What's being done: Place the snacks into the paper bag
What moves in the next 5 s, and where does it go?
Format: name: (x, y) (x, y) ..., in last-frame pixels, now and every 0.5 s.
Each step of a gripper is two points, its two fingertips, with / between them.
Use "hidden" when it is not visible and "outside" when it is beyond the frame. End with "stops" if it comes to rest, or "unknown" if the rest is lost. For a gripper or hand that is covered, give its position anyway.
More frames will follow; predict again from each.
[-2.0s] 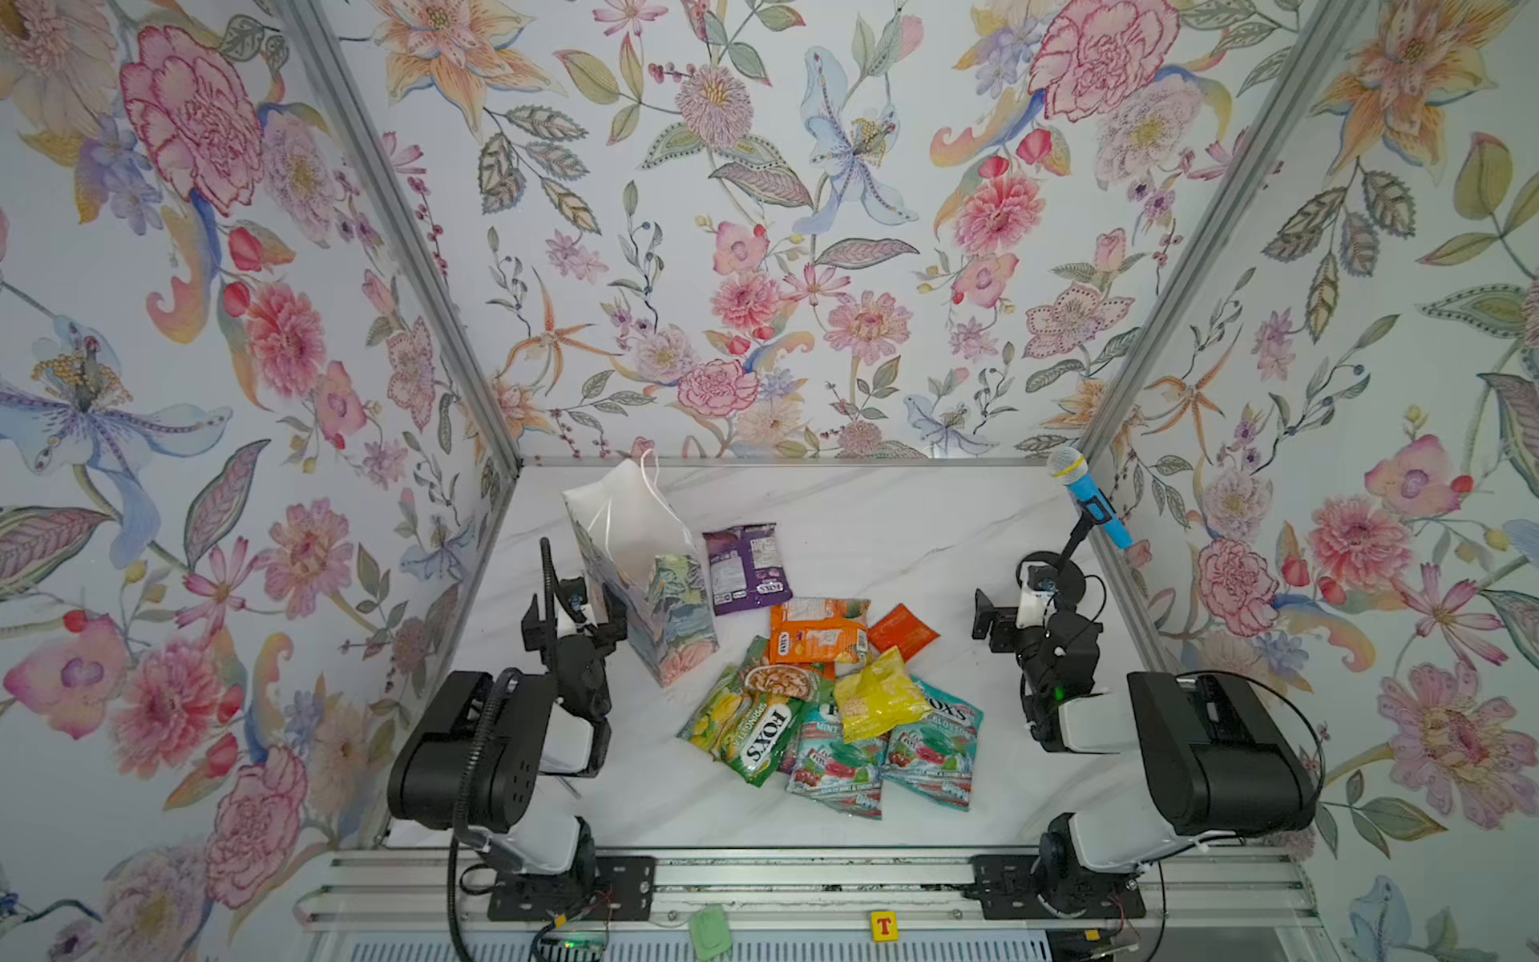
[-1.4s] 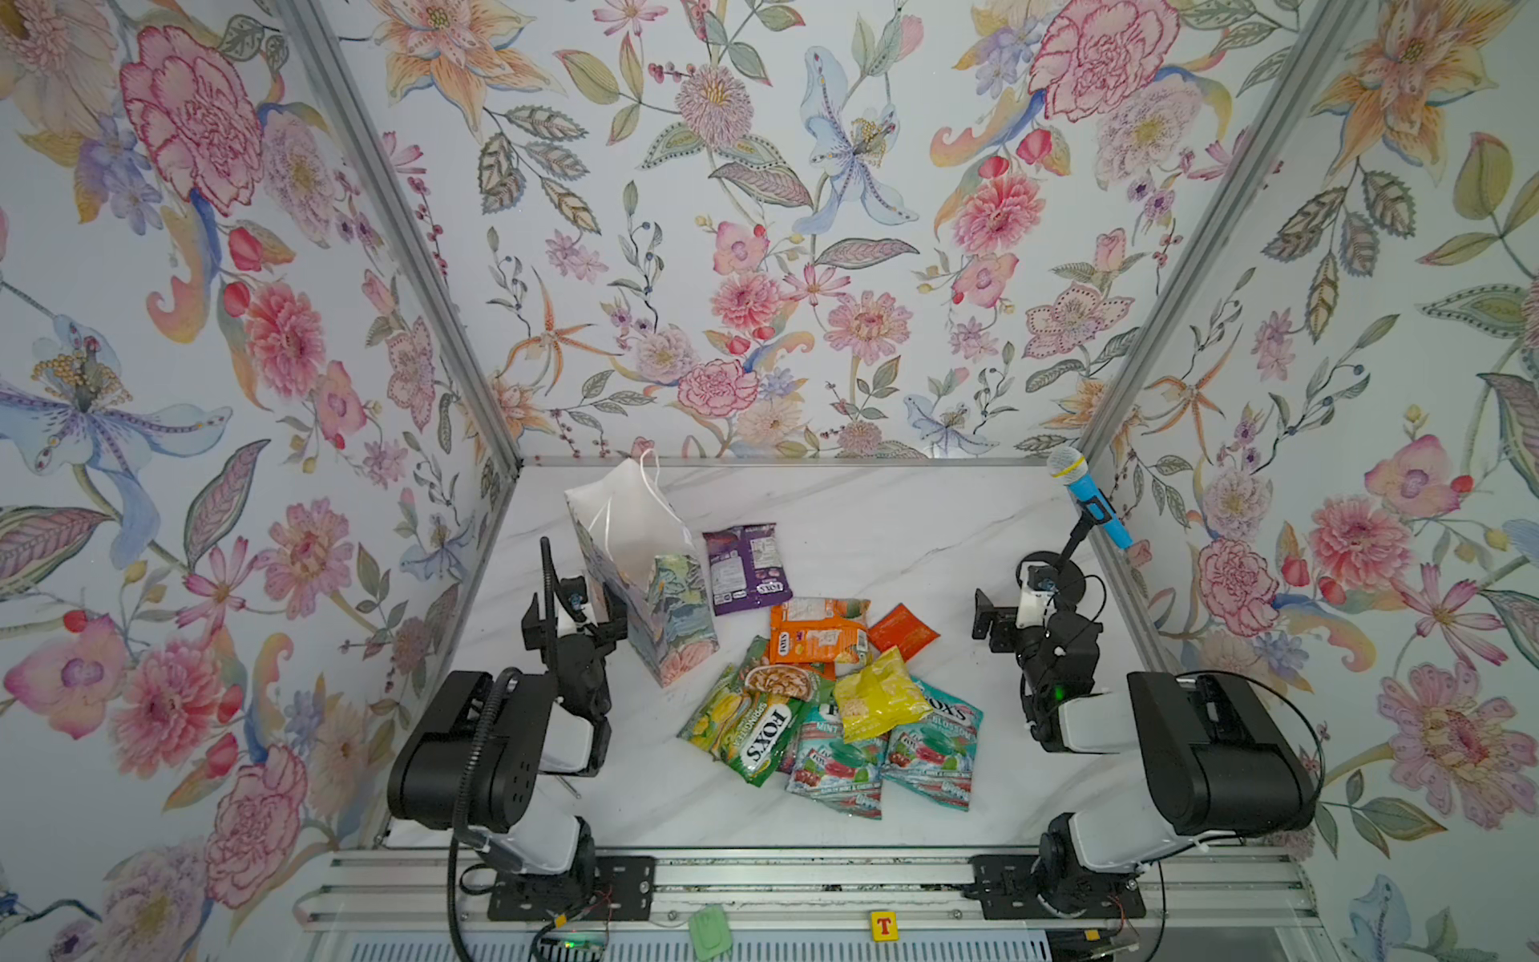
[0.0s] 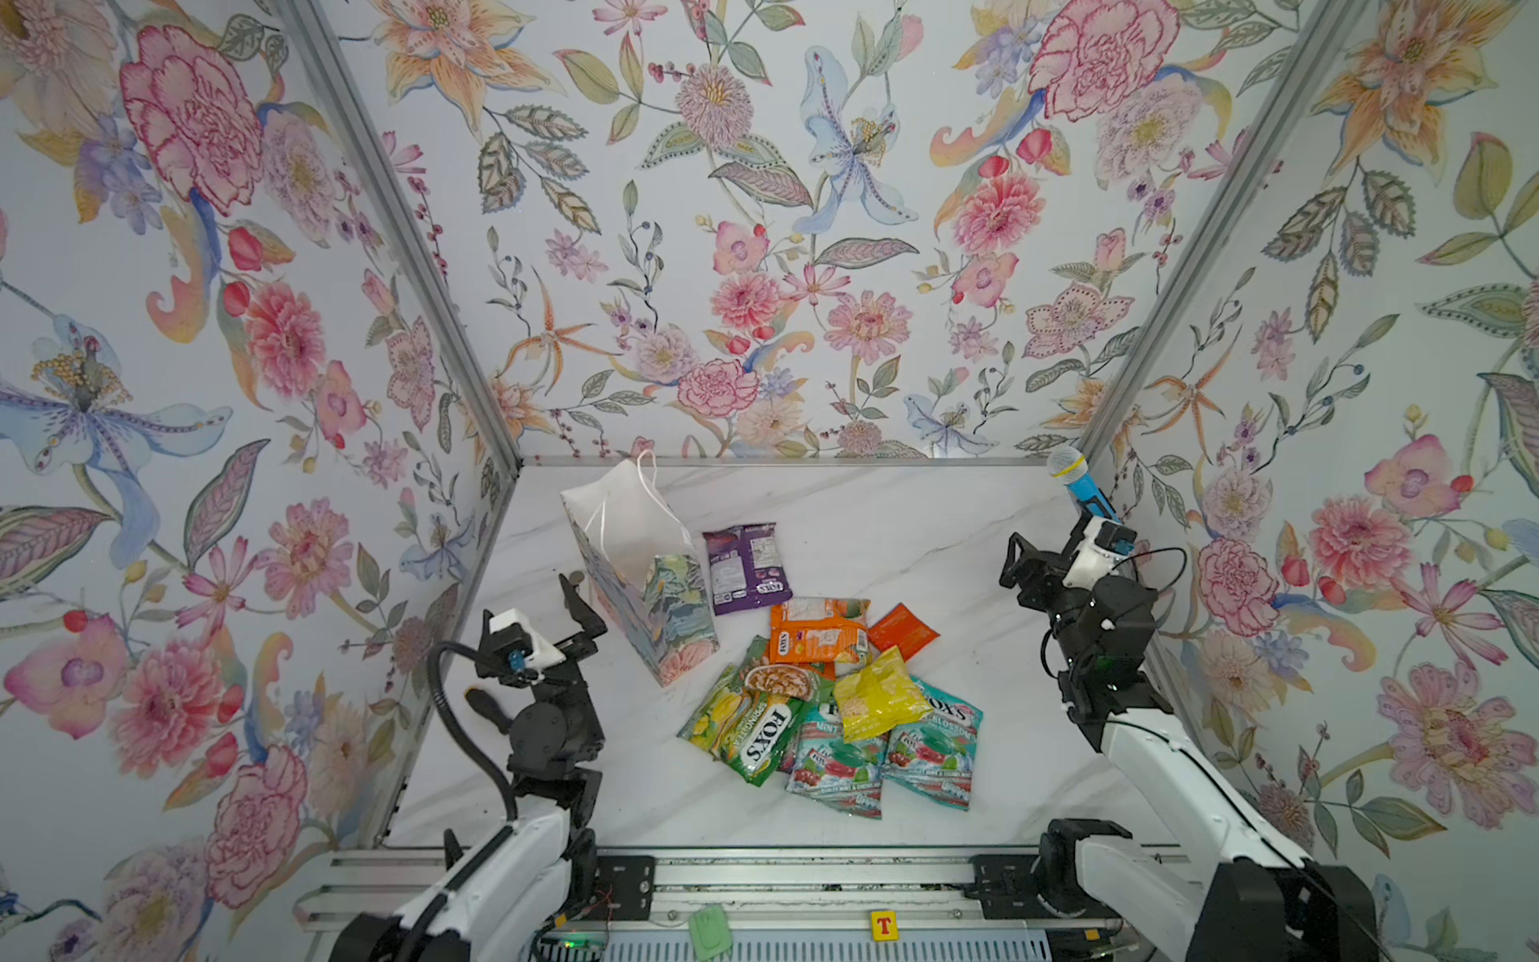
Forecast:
left gripper: (563, 575)/(580, 572) (518, 538)/(536, 557) (544, 443)/(547, 465) (632, 466)/(632, 506) (642, 511)/(642, 549) (642, 527)/(642, 564) (640, 536)/(640, 571) (636, 545)/(636, 576) (632, 552)/(632, 569) stops
right gripper: (1012, 534)/(1000, 580) (989, 563)/(986, 603) (968, 557)/(974, 593) (950, 564)/(965, 597) (940, 571)/(958, 603) (933, 575)/(953, 605) (928, 579)/(949, 607) (922, 581)/(945, 608) (918, 578)/(942, 607) (917, 602)/(940, 629) (913, 648)/(934, 672)

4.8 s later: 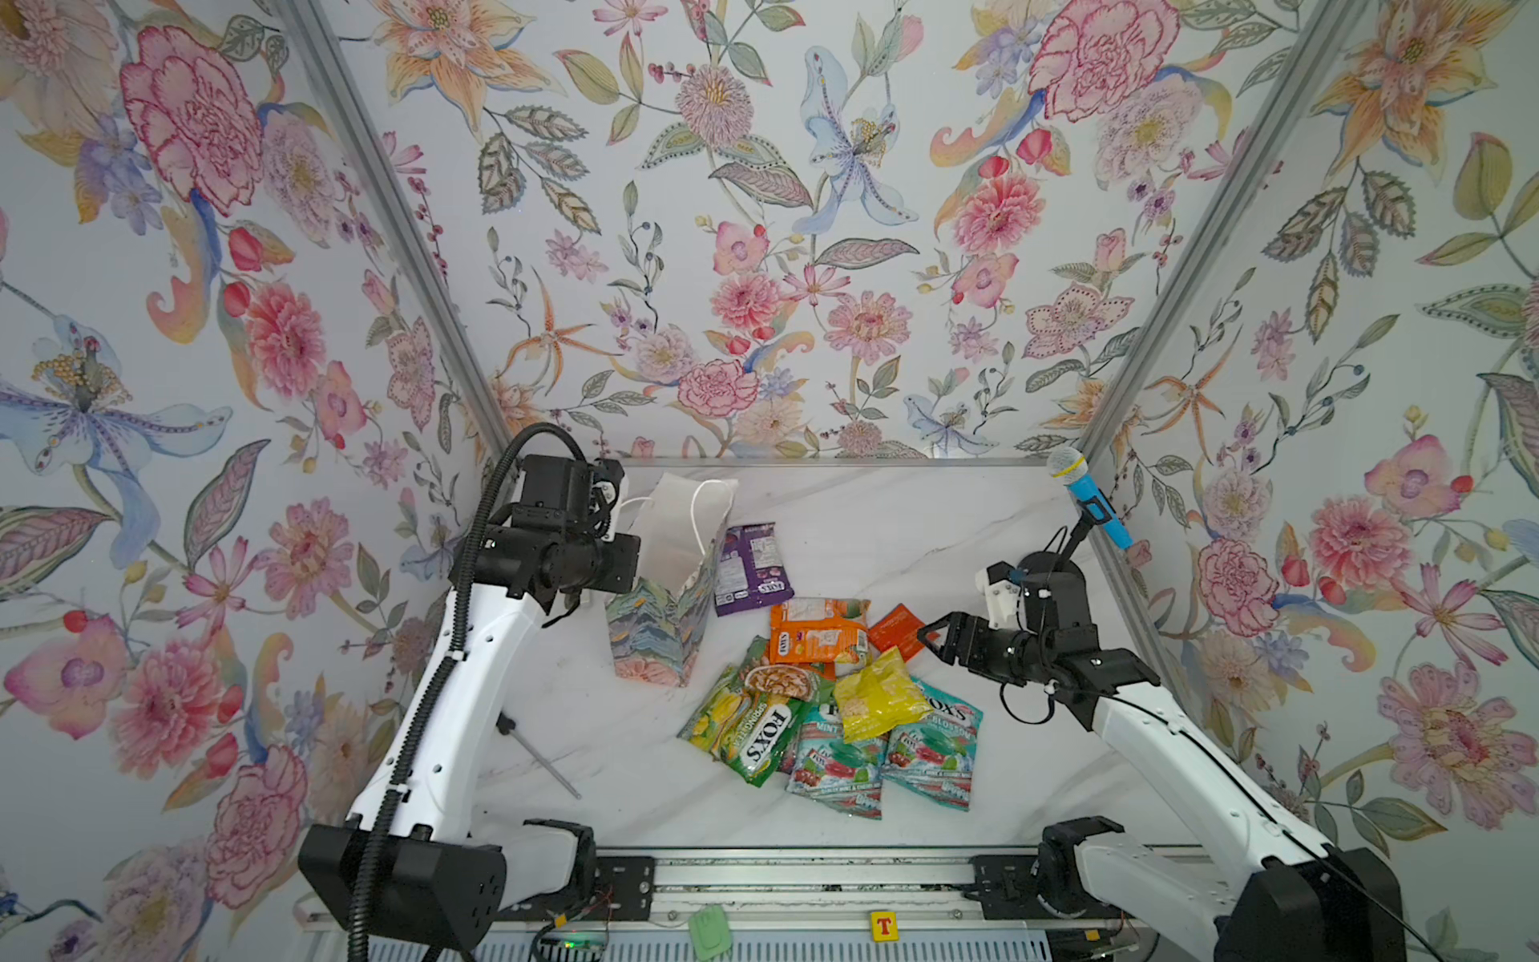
yellow snack packet: (878, 695) (878, 695) (876, 694) (862, 649) (820, 532) (762, 421) (697, 394) (693, 440) (699, 464) (693, 485) (677, 480)
right gripper: (919, 633)/(940, 659) (904, 671)/(926, 693) (901, 680)/(915, 694) (888, 642)/(896, 652) (846, 527)/(851, 536) (784, 421)/(786, 430) (712, 397)/(714, 406) (700, 447)/(702, 457) (706, 469)/(708, 479) (700, 488)/(702, 497) (684, 485)/(687, 494)

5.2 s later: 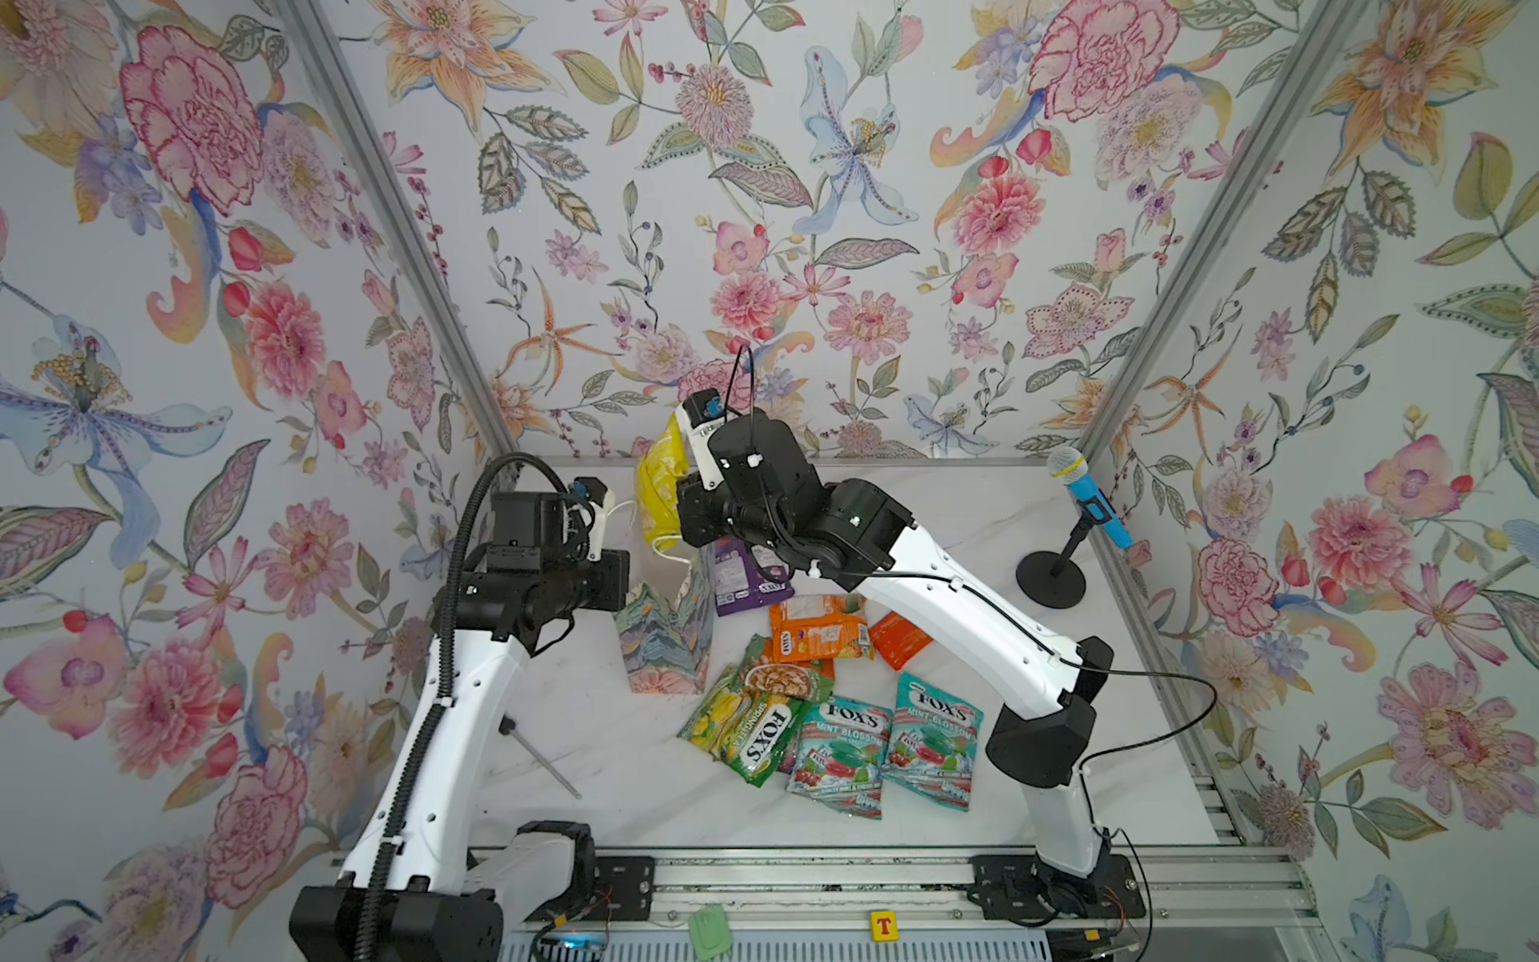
yellow snack packet: (671, 479) (675, 516) (679, 552) (683, 582) hidden hidden hidden hidden hidden hidden hidden
small red snack packet: (902, 635) (902, 635) (902, 635) (902, 635) (902, 635) (902, 635) (902, 635) (902, 635) (900, 634) (896, 630) (901, 602)
right gripper: (678, 483)/(681, 493) (675, 489)/(683, 508) (671, 495)/(686, 522) (684, 509)/(703, 542) (762, 555)/(779, 584) (840, 601)/(855, 626) (905, 637)/(919, 658) (916, 635)/(930, 656) (912, 633)/(923, 651) (906, 622)/(915, 635) (910, 599)/(915, 607)

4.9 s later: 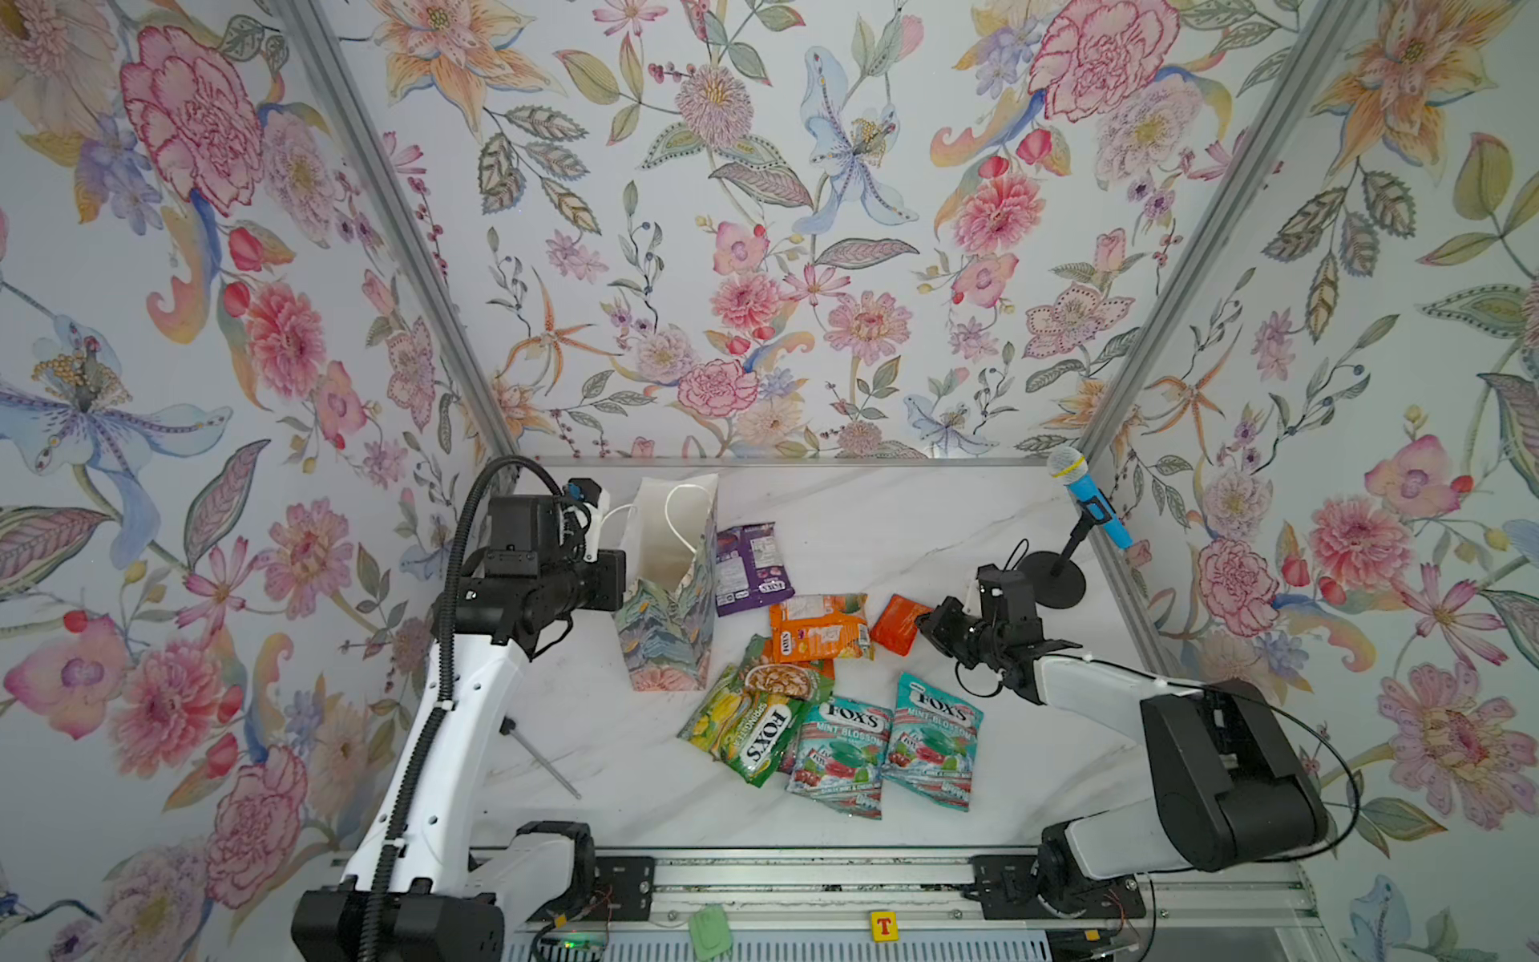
small red snack packet: (902, 623) (897, 546) (826, 502) (749, 460) (683, 430) (680, 476) (672, 491) (663, 508) (658, 526) (661, 549) (669, 577)
right gripper: (914, 620)/(919, 628) (900, 539)/(905, 549) (827, 495)/(831, 505) (750, 454)/(753, 464) (683, 425)/(685, 435) (680, 469)/(685, 478) (675, 484)/(680, 493) (668, 501)/(673, 511) (659, 518)/(663, 527) (653, 525)/(664, 541) (650, 526)/(673, 554)

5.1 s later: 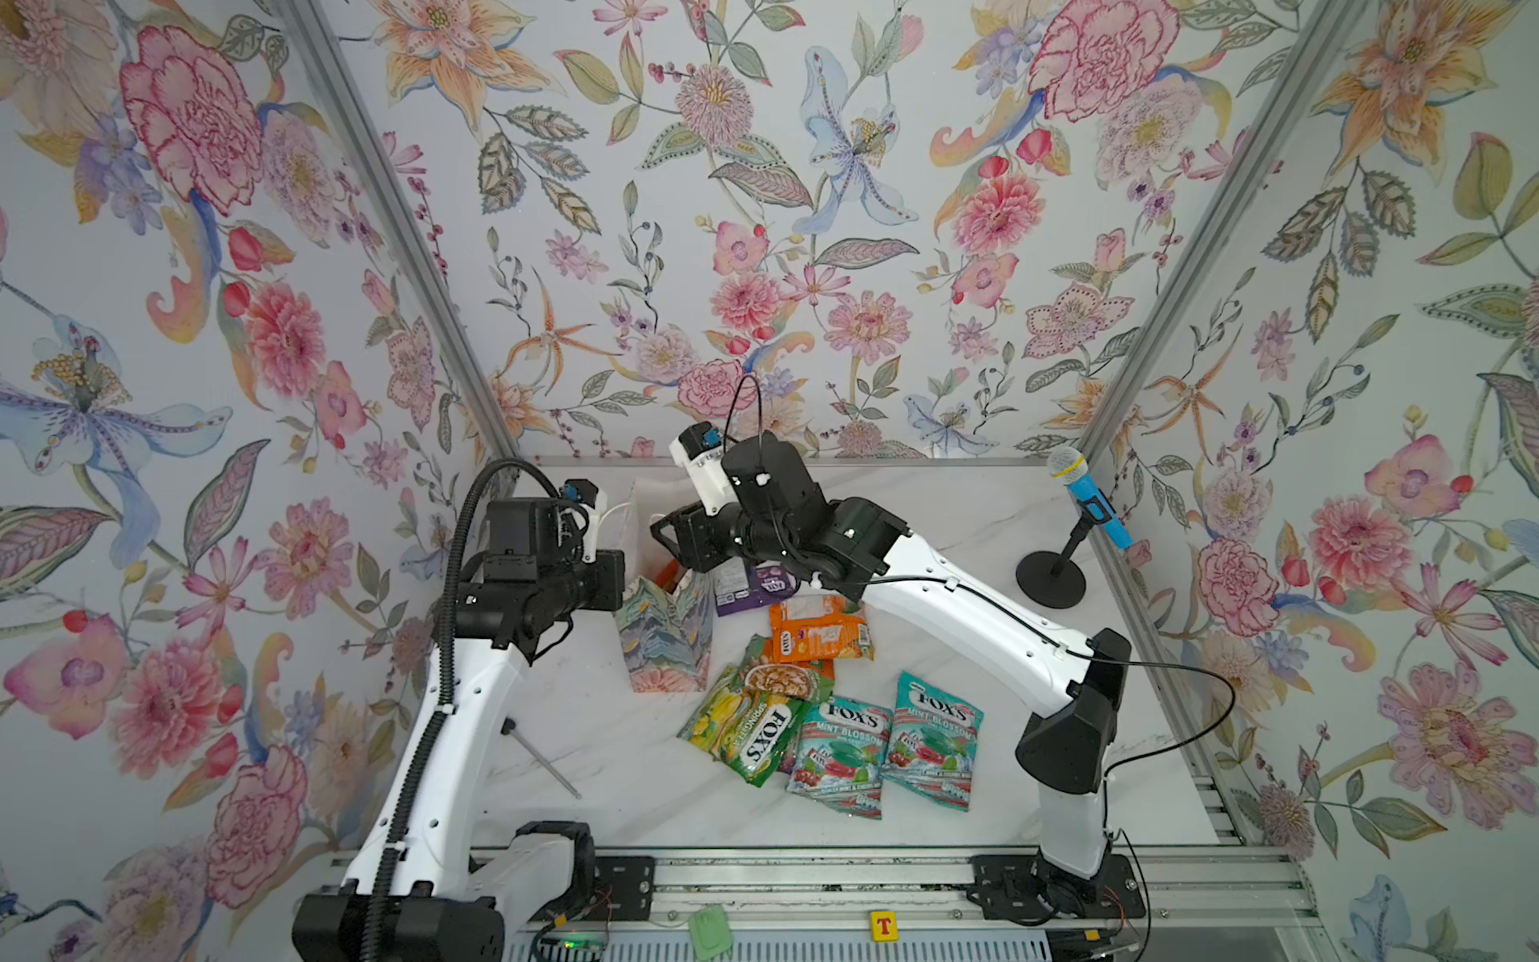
orange snack packet: (818, 628) (818, 628) (818, 628) (818, 628) (818, 628) (808, 624) (821, 608) (864, 587) (837, 517) (797, 467) (768, 431)
right gripper: (649, 527)/(676, 558) (727, 558)/(750, 587) (806, 590)/(823, 616) (864, 618)/(879, 641) (844, 628)/(863, 647) (844, 632)/(853, 641) (847, 610)/(853, 618) (857, 556)/(862, 563) (832, 483)/(837, 491) (792, 442)/(796, 449) (762, 394)/(766, 401)

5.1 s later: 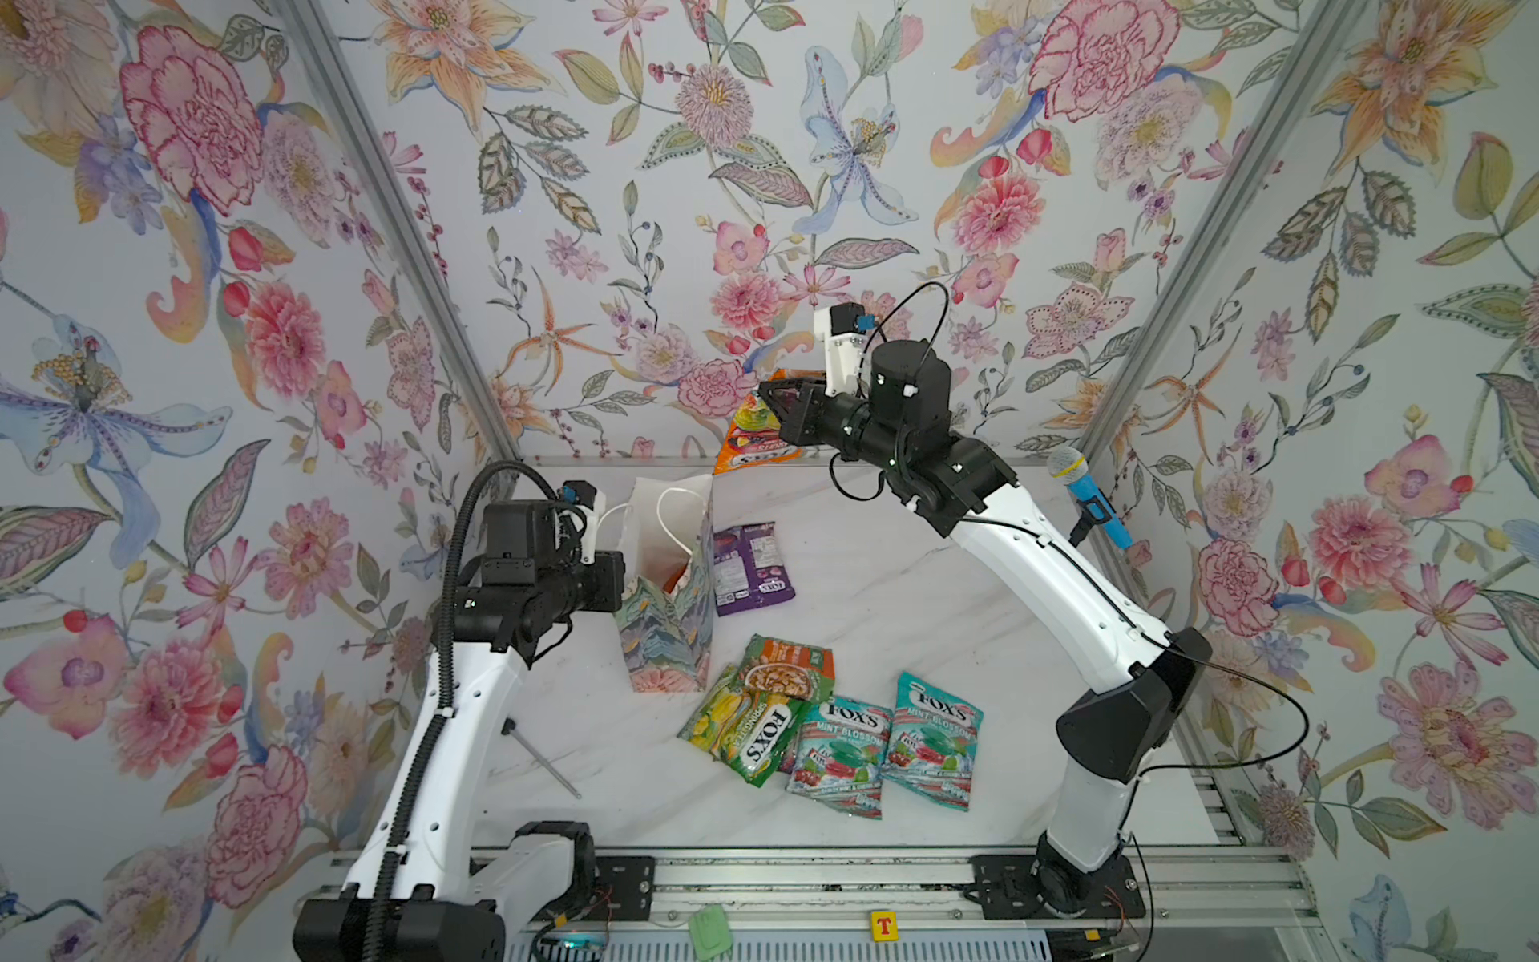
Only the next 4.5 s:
orange snack packet: (765, 426) (712, 418) (687, 446) (679, 470) (676, 494) (676, 522) (672, 551) (669, 577) stops
right gripper: (757, 387)/(762, 394) (705, 382)/(709, 392) (680, 407)/(684, 417) (667, 431)/(672, 439) (664, 460)/(669, 467) (671, 474)/(681, 485) (679, 474)/(702, 496) (700, 475)/(733, 507) (775, 522)/(804, 555) (823, 604)/(845, 632)

